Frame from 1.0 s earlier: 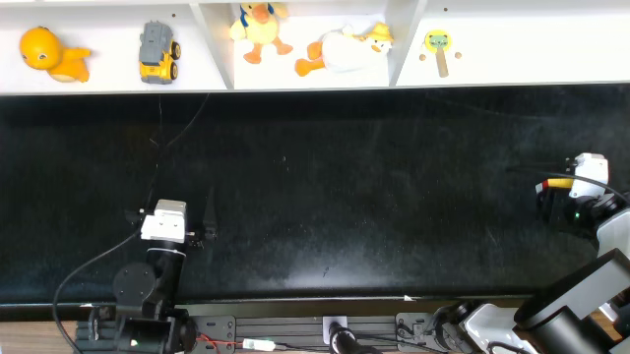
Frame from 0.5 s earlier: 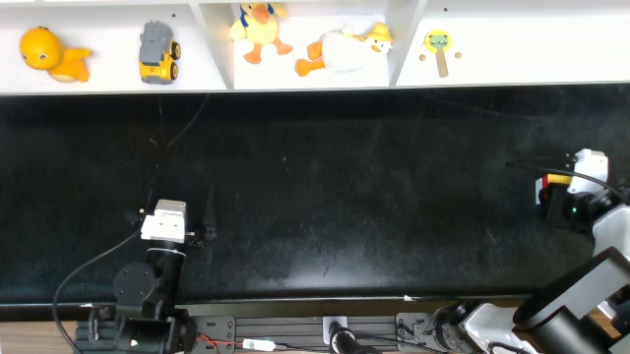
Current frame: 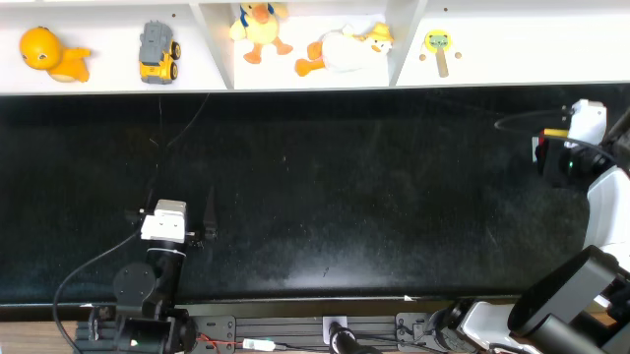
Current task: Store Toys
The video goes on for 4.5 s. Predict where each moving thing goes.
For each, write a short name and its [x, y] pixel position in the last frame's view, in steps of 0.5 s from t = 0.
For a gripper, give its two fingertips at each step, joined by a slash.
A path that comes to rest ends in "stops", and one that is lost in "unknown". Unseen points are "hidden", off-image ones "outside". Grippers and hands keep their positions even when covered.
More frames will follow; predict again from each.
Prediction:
multicolored puzzle cube: [551, 148] [556, 104] [551, 84] [543, 69] [538, 60] stops
robot's right gripper: [542, 150]/[567, 151] [551, 107]/[578, 107] [531, 69]/[557, 67] [529, 68]/[553, 67] [517, 68]/[567, 66] [513, 94]/[568, 93] [428, 149]/[480, 145] [425, 185]/[476, 183] [430, 177]/[485, 174] [430, 177]/[485, 174]

